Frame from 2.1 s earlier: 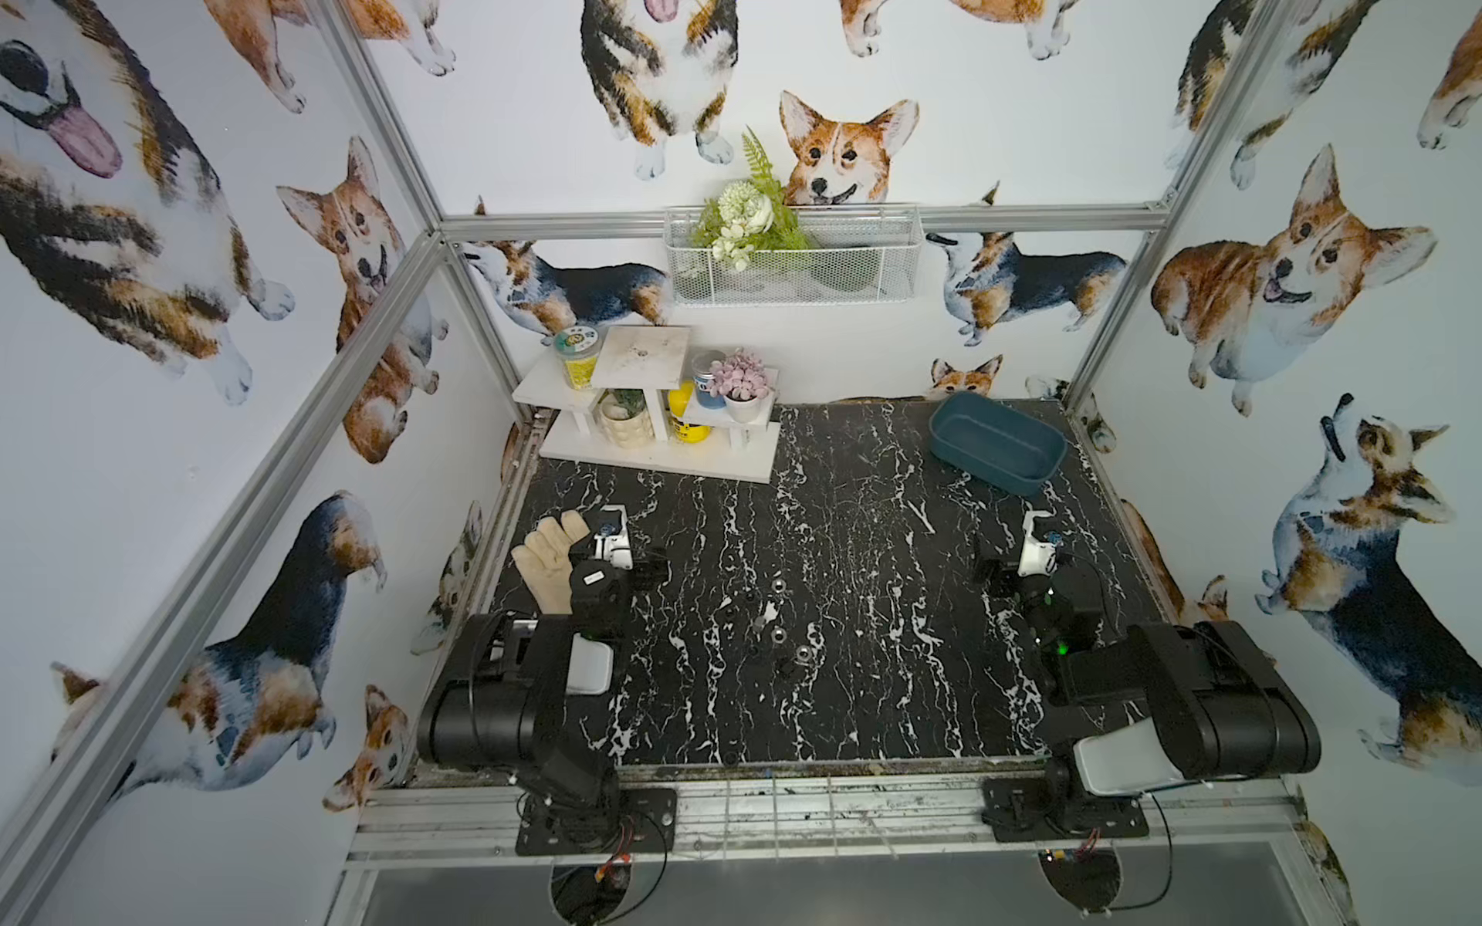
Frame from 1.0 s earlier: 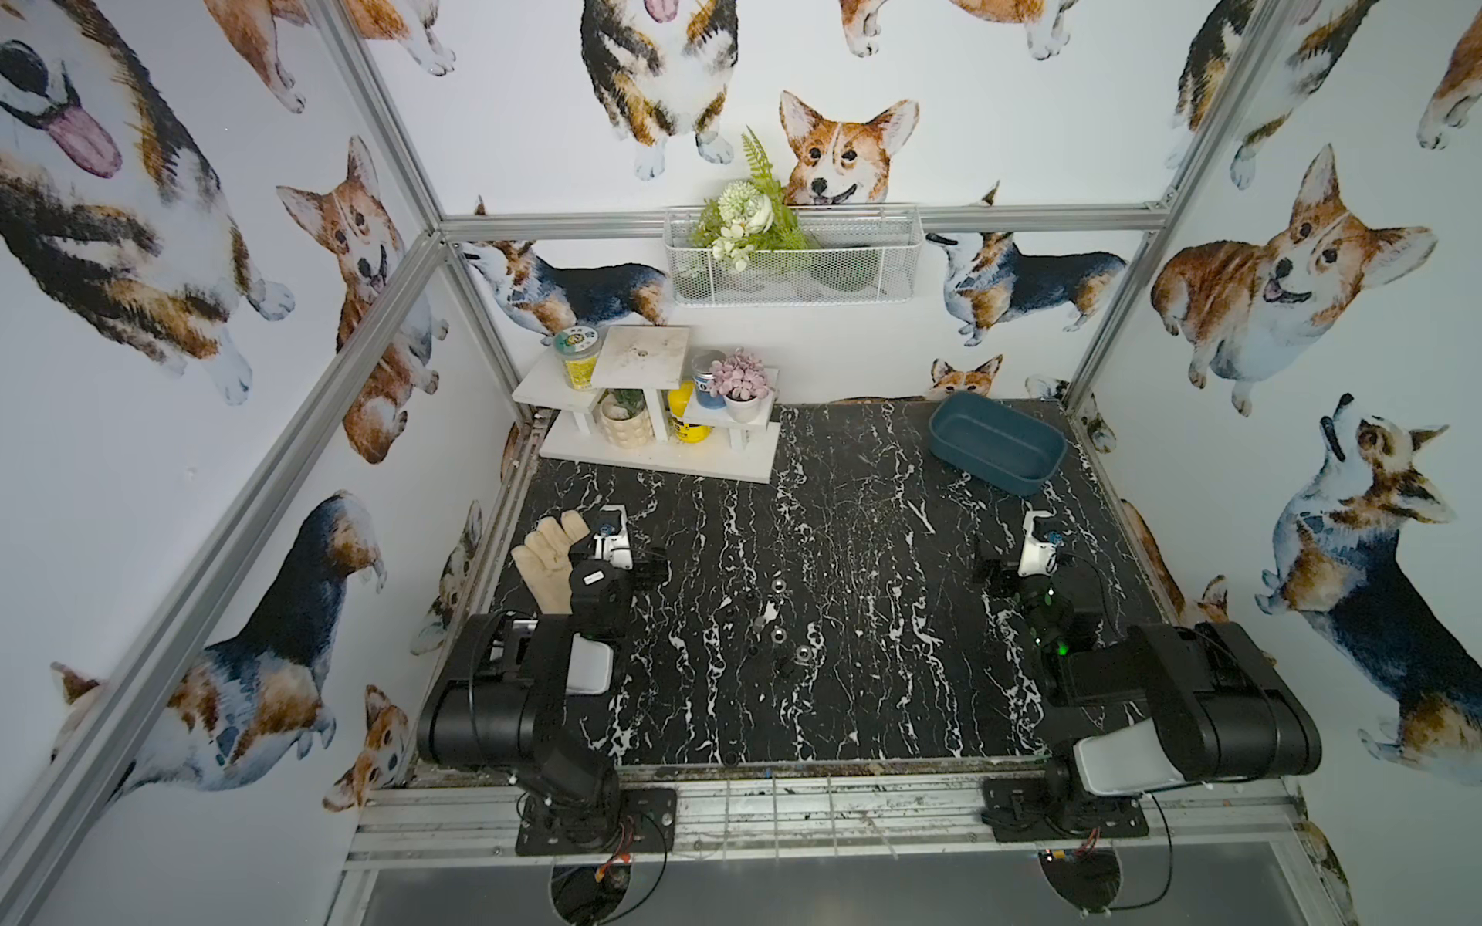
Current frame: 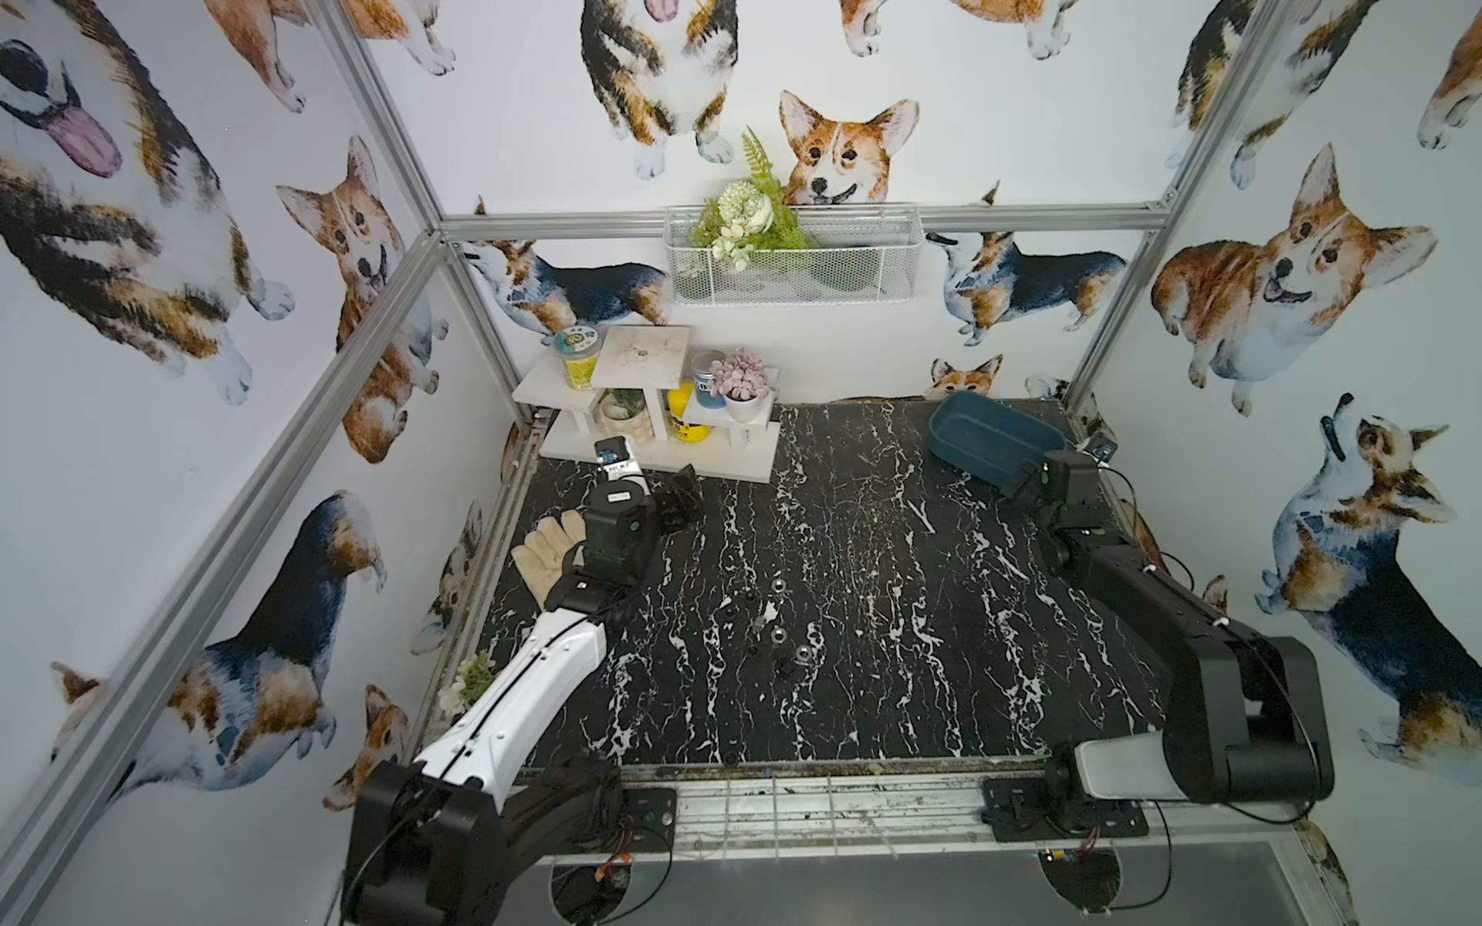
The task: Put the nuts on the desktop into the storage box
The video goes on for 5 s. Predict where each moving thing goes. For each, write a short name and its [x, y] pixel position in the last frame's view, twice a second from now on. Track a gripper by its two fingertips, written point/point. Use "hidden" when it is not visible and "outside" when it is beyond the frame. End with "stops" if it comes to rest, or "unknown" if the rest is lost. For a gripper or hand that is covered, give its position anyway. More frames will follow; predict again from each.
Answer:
teal storage box: [998, 442] [998, 442] [996, 445] [978, 459] [916, 496] [874, 529] stops
left gripper: [692, 472]/[699, 507] [692, 509]/[699, 542] [694, 534]/[700, 566] [691, 559]/[697, 592] [701, 582]/[708, 617] [729, 613]/[732, 647] [771, 648]/[762, 682] [779, 648]/[770, 683] [774, 641]/[775, 675] [768, 637]/[778, 670] [763, 637]/[778, 667]
right gripper: [1012, 484]/[1005, 507] [1040, 465]/[1033, 486] [1028, 466]/[1034, 486] [1012, 486]/[1020, 499] [967, 513]/[978, 523] [938, 516]/[949, 529] [922, 484]/[927, 507] [911, 472]/[913, 498] [908, 472]/[910, 498] [904, 472]/[906, 498] [896, 476]/[900, 501]

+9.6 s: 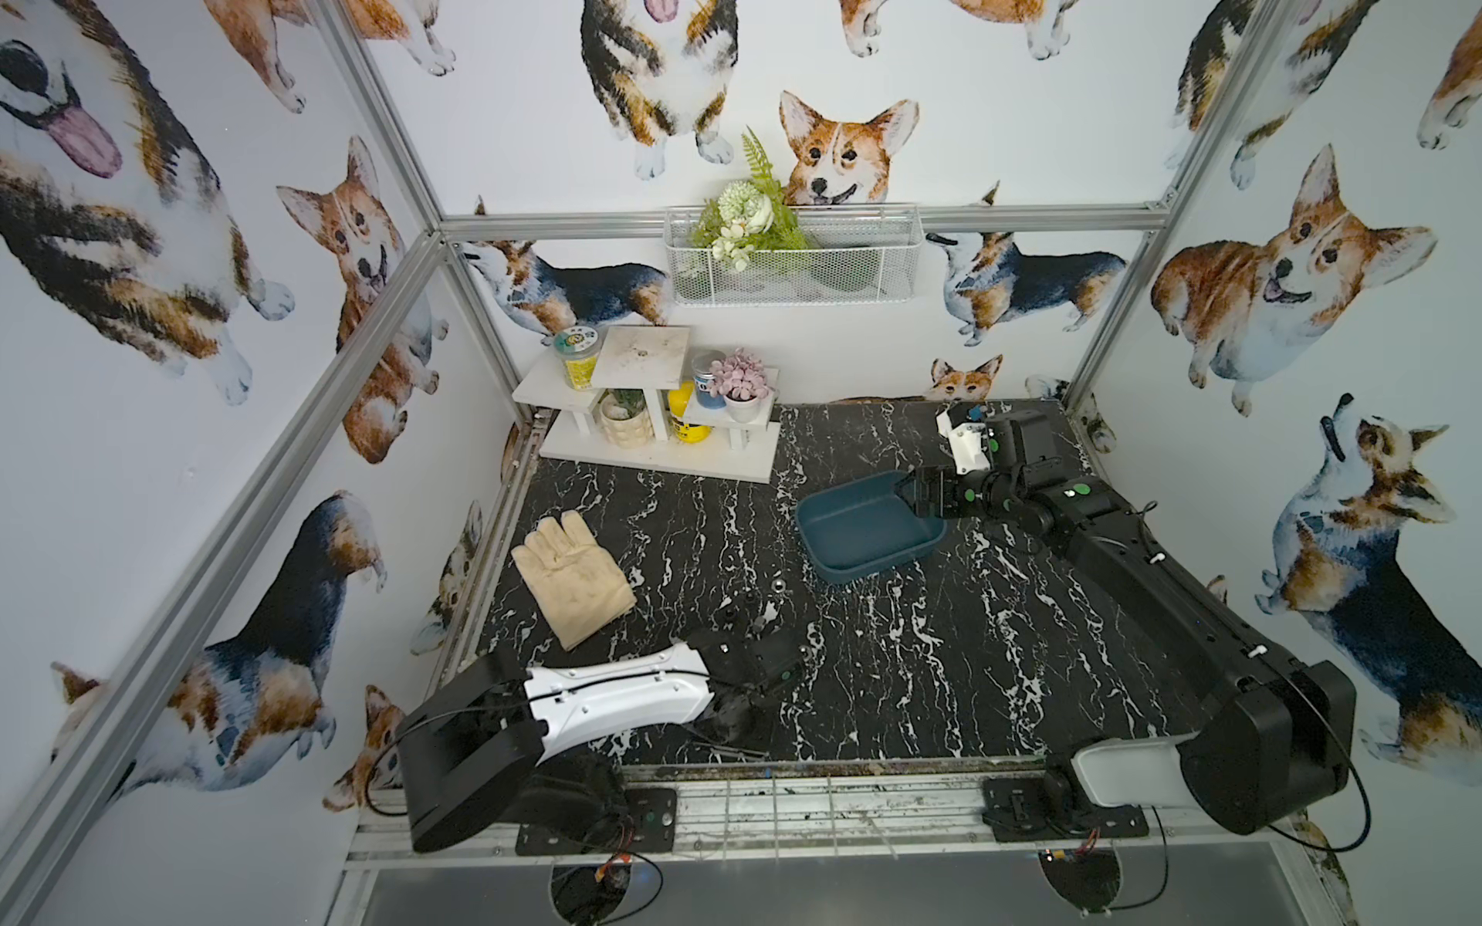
black nut: hidden hidden hidden [802, 641] [830, 621] [839, 622] [843, 609] [859, 547] hidden hidden hidden
left gripper: [755, 644]/[766, 660] [755, 645]/[765, 660] [768, 647]/[772, 661] [804, 634]/[799, 648] [832, 614]/[828, 628] [840, 615]/[837, 629] [844, 601]/[842, 623] [808, 577]/[805, 610] [770, 582]/[764, 615] [762, 598]/[754, 630] [754, 606]/[744, 636]
right gripper: [896, 479]/[901, 505] [896, 482]/[901, 508] [889, 529]/[892, 555] [869, 613]/[870, 641] [854, 631]/[852, 662] [846, 619]/[845, 646] [842, 601]/[839, 620] [859, 540]/[856, 554] [881, 504]/[884, 518] stops

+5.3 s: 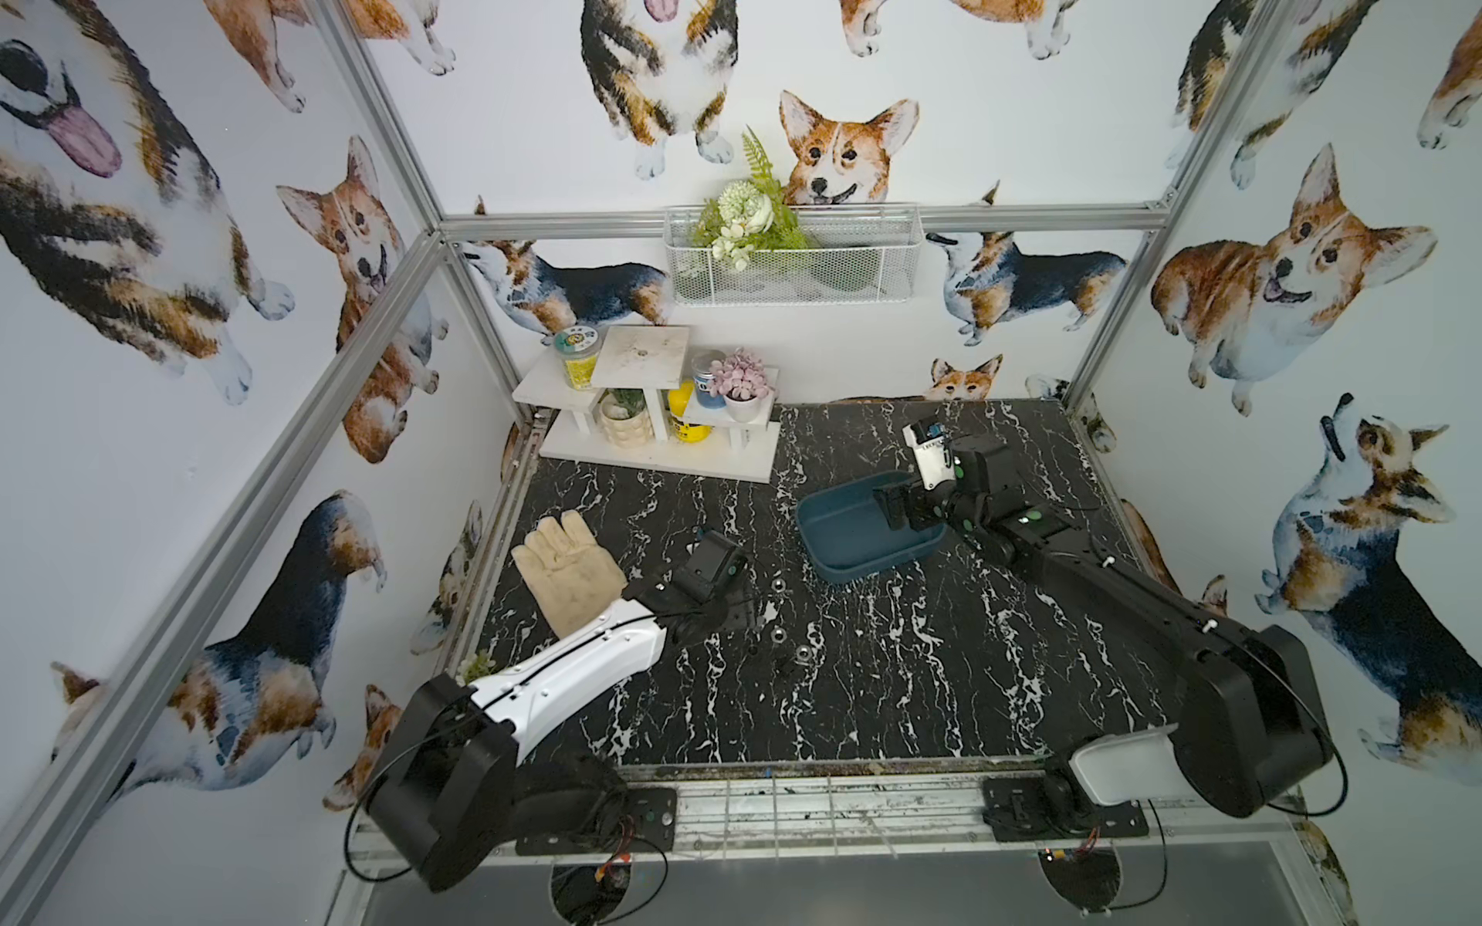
black nut: hidden hidden hidden hidden hidden [792, 569] [806, 576] [811, 578] [814, 579] [827, 551] [875, 509]
left gripper: [750, 604]/[739, 634] [741, 602]/[734, 630] [736, 605]/[732, 625] [734, 609]/[729, 623] [742, 603]/[738, 616] [781, 571]/[781, 585] [806, 569]/[806, 583] [811, 571]/[811, 585] [814, 570]/[814, 586] [815, 553]/[815, 583] [773, 569]/[771, 602]
right gripper: [875, 493]/[887, 523] [850, 532]/[871, 558] [860, 524]/[881, 553] [868, 517]/[885, 549] [863, 532]/[880, 564] [838, 602]/[845, 630] [824, 607]/[820, 632] [821, 588]/[815, 611] [818, 576]/[813, 592] [829, 544]/[824, 558] [875, 502]/[875, 516]

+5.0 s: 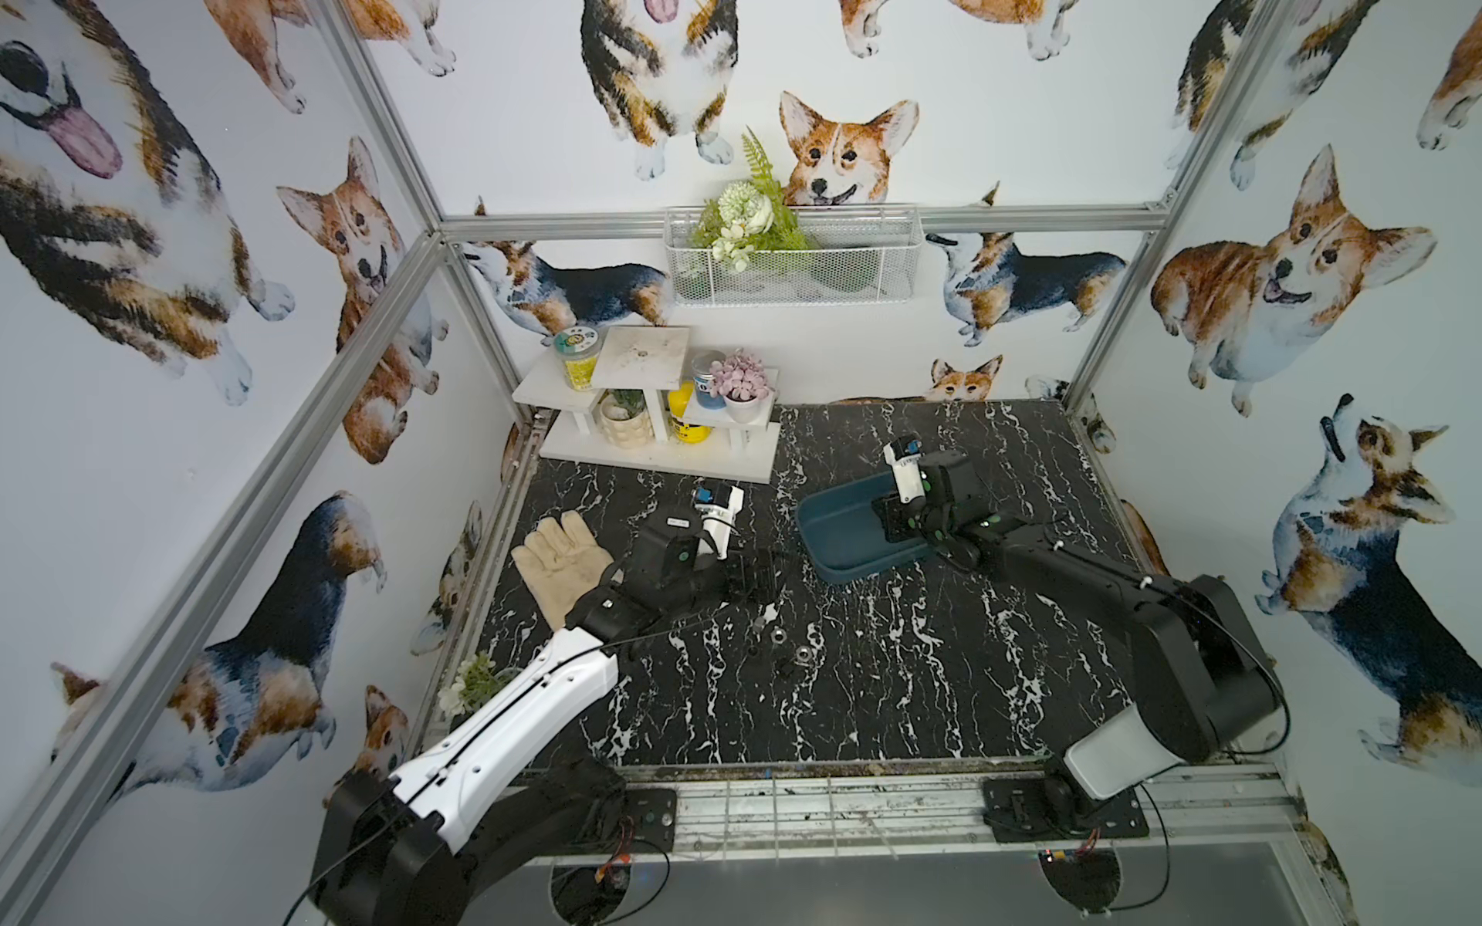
black nut: hidden [741, 602] [741, 602] [741, 602] [741, 602] hidden hidden hidden hidden [790, 573] [802, 582]
left gripper: [773, 569]/[771, 602] [762, 609]/[753, 641] [760, 616]/[748, 648] [749, 603]/[740, 635] [749, 584]/[741, 616] [752, 582]/[744, 610] [747, 587]/[740, 609] [746, 595]/[739, 609] [759, 584]/[753, 598] [792, 566]/[789, 580] [802, 575]/[802, 589]
right gripper: [875, 502]/[875, 516] [875, 514]/[882, 526] [868, 512]/[880, 523] [867, 505]/[880, 525] [868, 511]/[880, 539] [859, 541]/[873, 569] [848, 565]/[864, 591] [851, 565]/[867, 593] [849, 583]/[861, 611] [833, 620]/[838, 648] [830, 616]/[826, 642]

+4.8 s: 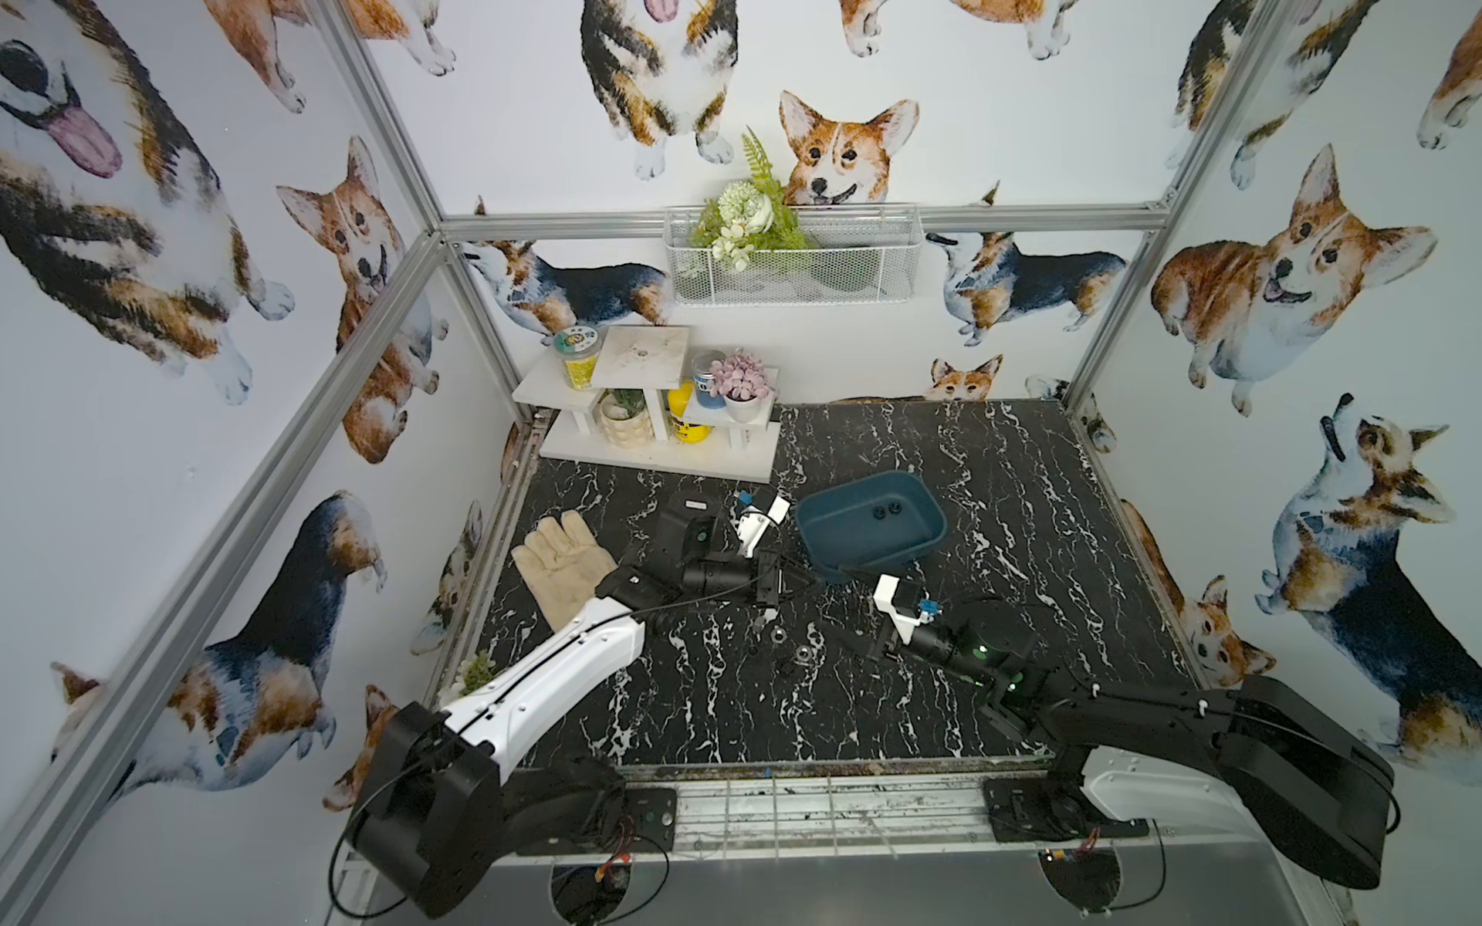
black nut: [801, 581] [805, 583] [810, 583] [828, 552] [858, 519] hidden hidden [861, 519] stops
left gripper: [801, 574]/[801, 588] [805, 576]/[805, 590] [810, 576]/[810, 590] [810, 563]/[810, 589] [783, 576]/[780, 608] [757, 601]/[749, 634] [748, 614]/[738, 646] [748, 613]/[740, 646] [757, 606]/[749, 638] [767, 602]/[758, 633] [770, 605]/[760, 633]
right gripper: [831, 620]/[829, 648] [826, 607]/[820, 631] [818, 586]/[811, 603] [831, 546]/[825, 560] [858, 512]/[857, 525] [859, 510]/[865, 522] [852, 514]/[864, 527] [852, 505]/[865, 524] [859, 515]/[872, 541] [867, 545]/[881, 574] [870, 553]/[883, 583]

